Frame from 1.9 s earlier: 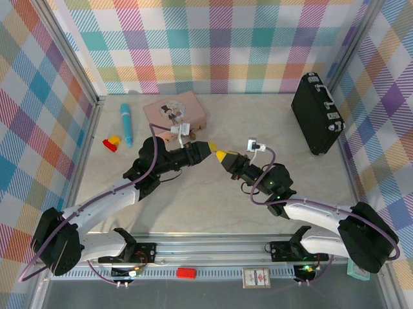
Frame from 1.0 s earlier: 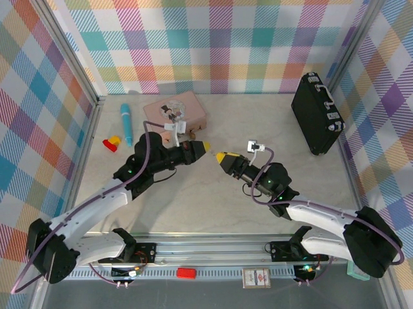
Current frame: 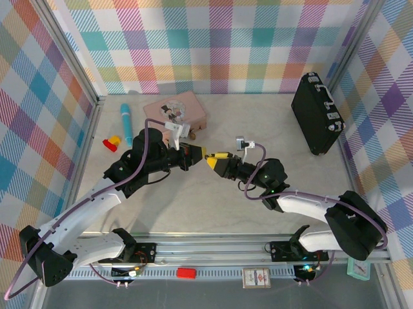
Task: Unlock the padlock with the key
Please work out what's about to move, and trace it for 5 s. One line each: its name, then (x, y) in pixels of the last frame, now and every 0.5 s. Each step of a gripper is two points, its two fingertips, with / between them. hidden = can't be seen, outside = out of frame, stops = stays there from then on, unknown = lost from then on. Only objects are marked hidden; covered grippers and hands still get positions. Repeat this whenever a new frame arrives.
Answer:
small silver key: (206, 154) (207, 154) (208, 154) (209, 154) (215, 156) (229, 170) (231, 170) (219, 172) (205, 170) (199, 168) (197, 170)
robot's left gripper: (206, 150)/(206, 150) (207, 148)/(207, 148) (208, 149)/(208, 149) (207, 148)/(208, 148) (176, 144)/(187, 142) (183, 150)/(194, 145) (192, 148)/(202, 142) (186, 157)/(196, 149) (190, 168)/(198, 161) stops
robot's right gripper: (208, 159)/(209, 156) (208, 159)/(208, 157) (207, 159)/(207, 158) (208, 158)/(208, 158) (218, 163)/(218, 163) (230, 175)/(230, 175) (234, 178)/(235, 178) (220, 177)/(221, 176) (205, 171)/(205, 170) (201, 170)/(201, 170) (199, 171)/(199, 170)

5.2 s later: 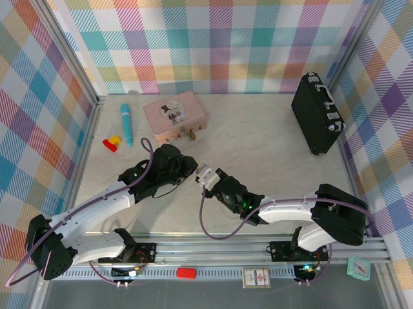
small silver key: (196, 171) (196, 170) (196, 166) (200, 156) (208, 152) (211, 151) (212, 151) (214, 152) (216, 155) (222, 158) (232, 162)
robot's left gripper: (193, 167)/(196, 164) (195, 165)/(195, 164) (193, 161)/(193, 161) (197, 149)/(197, 149) (208, 144)/(208, 144) (213, 143)/(213, 143) (214, 144)/(214, 144) (215, 144)/(215, 144) (210, 147)/(214, 147) (190, 146)/(199, 144) (187, 151)/(198, 145)
robot's right gripper: (198, 170)/(199, 170) (198, 170)/(198, 170) (198, 173)/(202, 169) (215, 159)/(224, 158) (211, 152)/(213, 153) (212, 152)/(213, 152) (212, 153)/(213, 152) (213, 153)/(213, 153) (216, 154)/(216, 154) (222, 161)/(222, 161) (233, 165)/(233, 165)

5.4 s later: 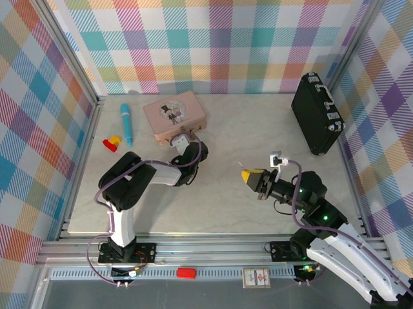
small silver key: (241, 166) (247, 171) (248, 173) (248, 173) (242, 173) (233, 177) (224, 181) (216, 184) (210, 183) (209, 182) (208, 180)
brass padlock: (192, 135) hidden hidden hidden (196, 143) (194, 156) (194, 169) (198, 174) stops
pink illustrated box: (175, 117) (175, 117) (175, 117) (174, 117) (174, 120) (176, 130) (178, 140) (181, 144) stops
robot's left gripper: (190, 151)/(200, 144) (187, 142)/(196, 134) (187, 137)/(194, 130) (188, 134)/(189, 132) (189, 139)/(191, 138) (192, 153)/(194, 152) (193, 165)/(194, 164) (198, 171)/(199, 170) stops
robot's right gripper: (243, 172)/(243, 172) (248, 177)/(248, 177) (249, 179)/(249, 179) (248, 180)/(249, 180) (243, 179)/(243, 179) (236, 181)/(237, 181) (226, 187)/(226, 187) (216, 189)/(217, 189) (210, 187)/(210, 188) (207, 185)/(207, 185) (209, 183)/(209, 183)

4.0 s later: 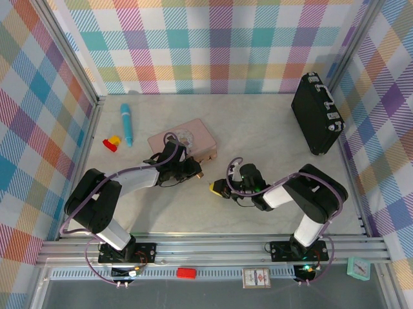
small silver key: (210, 183) (209, 182) (208, 180) (207, 180) (207, 180) (206, 179) (206, 181) (207, 184) (206, 187) (205, 189) (204, 191)
robot's left gripper: (199, 171)/(201, 170) (200, 171)/(202, 170) (201, 171)/(202, 170) (200, 169)/(201, 169) (200, 168)/(201, 167) (201, 168)/(202, 167) (201, 169)/(202, 168) (199, 171)/(201, 170) (194, 179)/(195, 178) (188, 179)/(196, 175) (182, 174)/(188, 167)
robot's right gripper: (210, 188)/(211, 188) (207, 185)/(207, 185) (209, 183)/(209, 183) (209, 184)/(210, 184) (208, 184)/(208, 184) (207, 183)/(207, 183) (207, 183)/(207, 183) (207, 184)/(207, 185) (212, 185)/(212, 185) (218, 184)/(218, 184) (206, 196)/(206, 196)

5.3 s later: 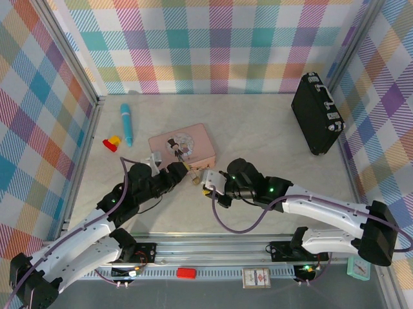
small silver key: (203, 191) hidden hidden hidden hidden (196, 191) (201, 176) (202, 162) (204, 158) stops
robot's left gripper: (182, 174)/(188, 167) (192, 178)/(199, 174) (194, 181)/(198, 179) (195, 182)/(198, 181) (197, 180)/(197, 180) (195, 176)/(195, 176) (193, 166)/(193, 166) (200, 157)/(200, 156) (203, 150)/(203, 150) stops
robot's right gripper: (204, 191)/(204, 191) (200, 191)/(200, 191) (199, 191)/(199, 190) (198, 191)/(198, 191) (199, 191)/(199, 190) (198, 188)/(199, 187) (203, 177)/(210, 169) (203, 159)/(206, 162) (207, 158)/(208, 161) (204, 158)/(205, 161) (204, 157)/(205, 160)

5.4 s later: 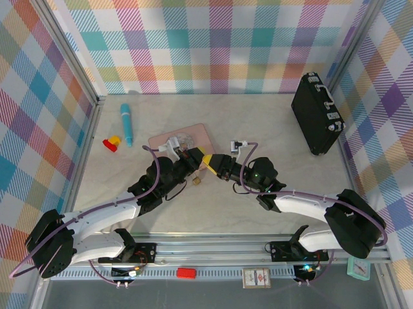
small silver key: (203, 156) (203, 155) (203, 155) (203, 155) (205, 158) (215, 168) (223, 182) (226, 185) (228, 186) (230, 187) (225, 194)
robot's left gripper: (204, 149)/(204, 149) (203, 149)/(203, 149) (202, 148)/(202, 148) (202, 148)/(202, 148) (202, 150)/(202, 150) (186, 156)/(196, 151) (189, 185)/(201, 183) (188, 186)/(201, 184) (190, 183)/(201, 179) (195, 176)/(201, 174) (197, 178)/(199, 177)
robot's right gripper: (205, 157)/(205, 160) (204, 156)/(205, 159) (204, 157)/(205, 160) (205, 157)/(205, 158) (206, 159)/(206, 159) (217, 169)/(217, 169) (225, 187)/(225, 187) (227, 187)/(228, 187) (231, 188)/(231, 188) (231, 191)/(231, 191) (226, 198)/(226, 198)

